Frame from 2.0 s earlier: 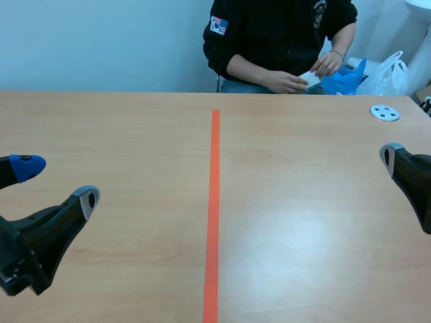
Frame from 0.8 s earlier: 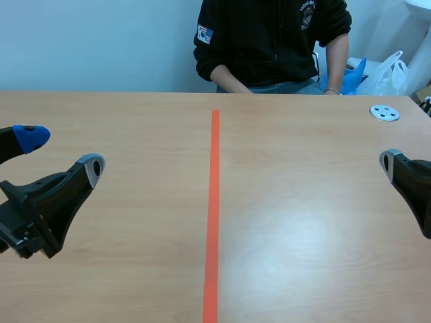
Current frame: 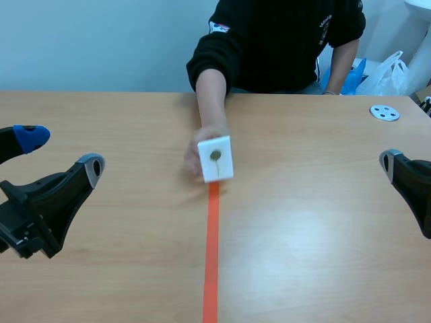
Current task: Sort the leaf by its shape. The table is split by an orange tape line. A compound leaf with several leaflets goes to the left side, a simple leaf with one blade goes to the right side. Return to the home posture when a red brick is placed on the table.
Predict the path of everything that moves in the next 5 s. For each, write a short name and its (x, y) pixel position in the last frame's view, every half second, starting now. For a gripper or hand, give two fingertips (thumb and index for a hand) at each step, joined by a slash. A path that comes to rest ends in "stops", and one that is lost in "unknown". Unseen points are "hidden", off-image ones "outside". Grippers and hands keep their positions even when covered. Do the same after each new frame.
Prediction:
white card with round leaf: (215, 159) (212, 194) (211, 205) (211, 205) (211, 205) (211, 205) (211, 205) (211, 205) (211, 201) (105, 157) (14, 167)
hand on the left: (223, 168)/(200, 177) (237, 189)/(182, 185) (248, 127)/(213, 132) (242, 93)/(235, 100) (244, 92)/(238, 98) (246, 91)/(241, 97) (247, 90)/(243, 96) (248, 90)/(243, 96) (249, 90)/(244, 96) (249, 90)/(243, 96) (244, 90)/(240, 96)
hand on the right: outside outside outside (301, 94)/(308, 100) (319, 95)/(326, 100) (337, 96)/(345, 100) (347, 97)/(356, 101) (345, 98)/(354, 102) outside outside (331, 94)/(337, 98)
robot's left gripper: (48, 137)/(94, 156) (48, 137)/(94, 156) (64, 131)/(106, 163) (116, 176)/(144, 208) (144, 183)/(167, 214) (186, 183)/(209, 215) (199, 181)/(219, 209) (210, 199)/(213, 205) (210, 198)/(212, 201) (107, 155)/(110, 157) (11, 164)/(15, 166)

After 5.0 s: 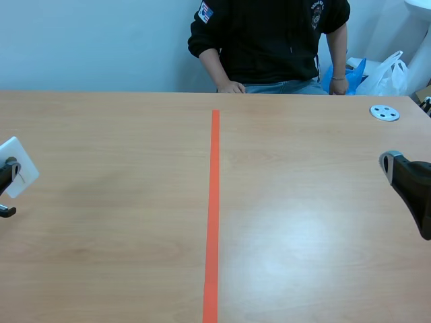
white card with round leaf: (14, 167) (1, 191) (5, 200) stops
white card with maple leaf: hidden hidden (363, 88) (290, 94) hidden hidden (289, 88) (246, 99) (220, 167) (213, 199) (213, 199)
hand on the left: (244, 90)/(240, 96) (241, 90)/(236, 96) (242, 90)/(237, 96) (267, 92)/(259, 97) (265, 94)/(258, 101) (266, 95)/(259, 101) (276, 89)/(271, 95) (242, 104)/(241, 123) (227, 163)/(207, 180) (239, 168)/(191, 182) (244, 117)/(216, 127)
hand on the right: (331, 94)/(337, 98) (357, 94)/(368, 96) (360, 87)/(372, 85) (293, 88)/(301, 94) (286, 93)/(294, 95) (286, 93)/(293, 95) (291, 87)/(291, 93) outside outside outside (314, 95)/(321, 100)
robot's left gripper: (11, 164)/(15, 166) outside outside outside/(23, 193) (7, 124)/(62, 147) (66, 87)/(123, 130) (69, 102)/(125, 142) (69, 113)/(123, 154) (69, 113)/(124, 154) (69, 115)/(124, 158) (83, 156)/(124, 192)
robot's right gripper: (390, 155)/outside (390, 155)/outside (390, 154)/outside (397, 151)/outside (397, 151)/outside (397, 153)/outside (397, 147)/outside stops

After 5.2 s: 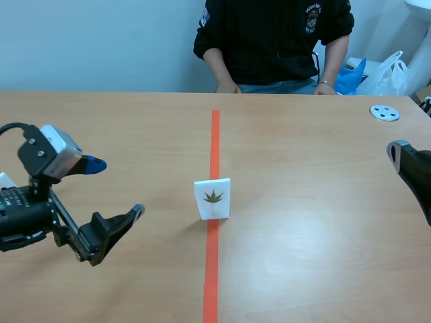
white card with maple leaf: (213, 199) (213, 199) (213, 199) (213, 198) (208, 192) (188, 175) (73, 170) (44, 186) (33, 194) stops
hand on the left: (241, 93)/(234, 100) (242, 92)/(236, 98) (240, 91)/(234, 97) (241, 91)/(235, 97) (241, 91)/(235, 97) (240, 92)/(234, 98) (251, 92)/(243, 96) (254, 92)/(247, 96) (249, 92)/(242, 96) (252, 93)/(245, 99) (258, 96)/(251, 102)
hand on the right: (314, 95)/(321, 100) (308, 94)/(316, 98) (307, 94)/(315, 98) (308, 94)/(316, 98) (316, 90)/(324, 94) (356, 73)/(363, 74) (360, 94)/(370, 94) (394, 82)/(404, 84) outside outside (289, 94)/(296, 100)
robot's left gripper: (107, 171)/(142, 206) (152, 172)/(182, 203) (193, 178)/(219, 211) (207, 191)/(216, 203) (211, 194)/(213, 197) (191, 178)/(192, 178) (76, 171)/(77, 172) (40, 192)/(40, 193) (25, 189)/(45, 197) (23, 177)/(67, 199) (47, 116)/(94, 165)

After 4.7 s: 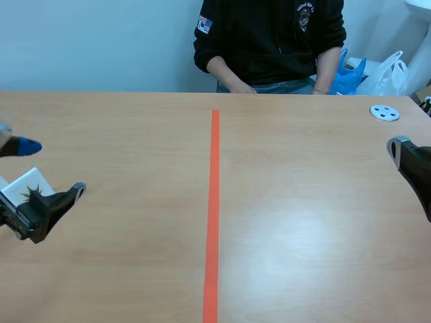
white card with branched leaf: hidden hidden (267, 104) (211, 156) (213, 178) (215, 191) stops
hand on the left: (257, 94)/(249, 100) (259, 96)/(252, 102) (256, 106)/(245, 113) (227, 162)/(197, 174) (233, 181)/(180, 185) (241, 158)/(191, 161) (244, 102)/(226, 110) (239, 98)/(230, 105) (240, 97)/(232, 104) (244, 95)/(236, 101) (246, 92)/(239, 96)
hand on the right: outside (294, 94)/(301, 100) (312, 95)/(320, 101) outside outside outside outside outside (327, 93)/(336, 97) (342, 96)/(351, 100) outside
robot's left gripper: (39, 152)/(81, 185) (37, 99)/(93, 147) (41, 89)/(101, 137) (42, 91)/(102, 140) (42, 91)/(102, 140) (42, 92)/(102, 141) (40, 94)/(103, 137) (41, 96)/(104, 140) (15, 83)/(82, 127) (11, 81)/(79, 125) (11, 81)/(79, 125)
robot's right gripper: (397, 141)/outside (397, 141)/outside (398, 138)/outside (398, 137)/outside (398, 137)/outside (388, 151)/outside (317, 191)/(345, 166) (233, 183)/(259, 160) (184, 194)/(211, 170) (203, 198)/(219, 183) (210, 191)/(212, 188)

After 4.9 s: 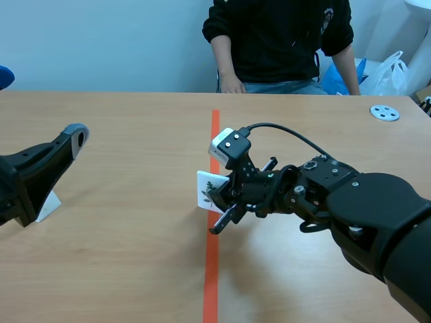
white card with branched leaf: (213, 192) (219, 184) (354, 173) hidden hidden hidden hidden hidden hidden hidden hidden
white card with fern leaf: hidden hidden hidden hidden hidden hidden (344, 95) hidden hidden (246, 67) (224, 144)
hand on the left: (245, 92)/(238, 96) (247, 92)/(240, 96) (247, 92)/(240, 96) (249, 93)/(242, 98) (247, 92)/(240, 98) (261, 92)/(253, 97) (274, 92)/(266, 96) outside outside (240, 74)/(238, 95) (233, 146)/(211, 162)
hand on the right: outside outside outside outside outside outside (339, 90)/(352, 94) (305, 92)/(310, 95) (295, 93)/(302, 95) outside outside
robot's right gripper: (208, 192)/(213, 187) (219, 180)/(221, 178) (361, 173)/(364, 172) outside outside outside outside outside (420, 93)/outside (423, 80)/outside (425, 77)/outside

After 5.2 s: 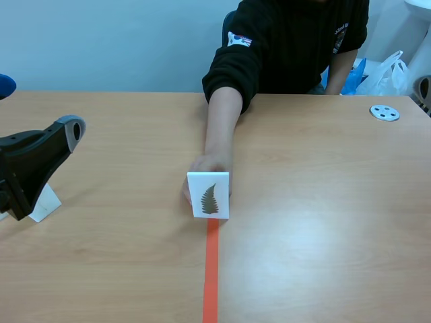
white card with fern leaf: (209, 195) (213, 194) (213, 194) (213, 194) (213, 194) (213, 194) (213, 194) (211, 195) (213, 193) (288, 164) (393, 167)
hand on the left: (229, 194)/(193, 206) (240, 186)/(204, 172) (248, 94)/(240, 104) (249, 94)/(242, 99) stops
hand on the right: outside outside (348, 83)/(351, 92) outside (361, 94)/(368, 94) (356, 92)/(362, 93) (349, 94)/(355, 95) outside (364, 92)/(368, 94) (357, 95)/(370, 95) (360, 95)/(371, 95)
robot's left gripper: (12, 88)/(74, 118) (12, 88)/(74, 118) (13, 90)/(75, 121) outside/(61, 123) outside/(41, 115) outside/(41, 115) outside/(40, 112) stops
robot's right gripper: (425, 78)/outside (409, 109)/outside (319, 168)/(353, 133) (267, 165)/(292, 130) (212, 199)/(239, 164) (191, 213)/(220, 178) (203, 196)/(218, 180) (207, 188)/(213, 183) (210, 184)/(213, 182) (293, 155)/(296, 155) (418, 159)/(422, 159)

